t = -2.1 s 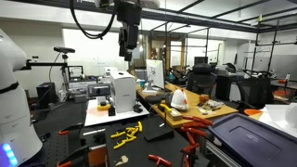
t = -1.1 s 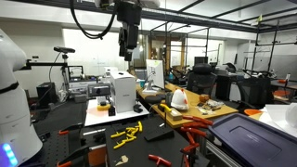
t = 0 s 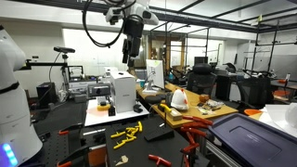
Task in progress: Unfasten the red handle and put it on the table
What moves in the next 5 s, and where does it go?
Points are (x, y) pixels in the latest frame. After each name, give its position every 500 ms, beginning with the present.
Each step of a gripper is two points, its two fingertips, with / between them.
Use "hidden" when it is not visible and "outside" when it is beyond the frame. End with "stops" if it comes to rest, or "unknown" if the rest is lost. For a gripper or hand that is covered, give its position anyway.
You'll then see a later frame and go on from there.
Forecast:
gripper: (131, 67)/(125, 63) (141, 71)/(137, 67) (158, 78)/(156, 73) (169, 83)/(168, 78) (175, 89)/(175, 83) (179, 93)/(180, 87) (181, 97)/(184, 91) (184, 99)/(188, 94) (188, 102)/(192, 96) (188, 105)/(191, 98) (189, 111)/(190, 105)

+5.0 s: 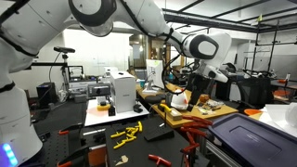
gripper: (189, 111)/(190, 105) (197, 120)/(197, 112) (201, 125)/(201, 115) (193, 114)/(193, 106) (189, 115)/(190, 107) (189, 117)/(189, 109) (189, 120)/(189, 112) (188, 121)/(188, 115) (188, 119)/(188, 117) (187, 118)/(187, 116) (186, 116)/(186, 114)

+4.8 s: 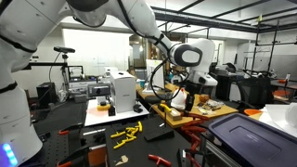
large red T-handle hex key: (193, 124) (192, 123) (194, 123) (195, 124) (195, 122) (196, 117) (196, 113) (183, 114) (175, 114) (166, 115) (161, 127)
gripper: (186, 116)/(186, 114) (185, 115)/(185, 113) (186, 116)/(186, 114) (187, 116)/(187, 114) (188, 115)/(188, 113) (189, 111)/(189, 109) (189, 104)/(189, 102) (177, 106)/(177, 104) (171, 104)/(170, 103) (163, 105)/(162, 104) (159, 117)/(158, 117)

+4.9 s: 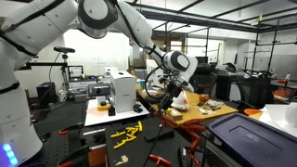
large red T-handle hex key: (161, 126) (158, 132) (160, 134) (162, 138) (162, 140) (161, 141) (161, 143) (164, 147) (167, 150) stops
gripper: (159, 116)/(158, 115) (155, 122)/(155, 122) (157, 123)/(156, 123) (159, 127)/(158, 127) (163, 131)/(162, 131) (161, 130)/(160, 131) (159, 132)/(158, 131) (164, 137)/(163, 137) (167, 141)/(167, 140) stops

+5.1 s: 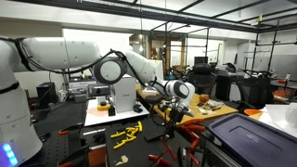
large red T-handle hex key: (165, 151) (163, 152) (164, 152) (164, 154) (165, 159) stops
gripper: (165, 142)/(164, 141) (162, 143)/(161, 143) (163, 143)/(162, 143) (163, 143)/(162, 142) (164, 142)/(162, 141) (167, 140)/(162, 138) (174, 128)/(168, 125) (183, 117)/(175, 112) (185, 108)/(177, 101) (189, 97)/(180, 91) (191, 91)/(181, 85)

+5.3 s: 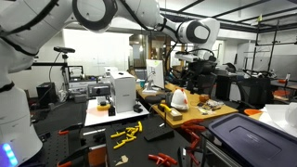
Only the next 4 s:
gripper: (192, 94)/(182, 88) (194, 104)/(183, 98) (190, 116)/(178, 108) (171, 123)/(161, 113) (142, 124)/(134, 112) (126, 119)/(116, 110) (132, 94)/(120, 89) (110, 76)/(102, 72) (82, 62)/(80, 61)

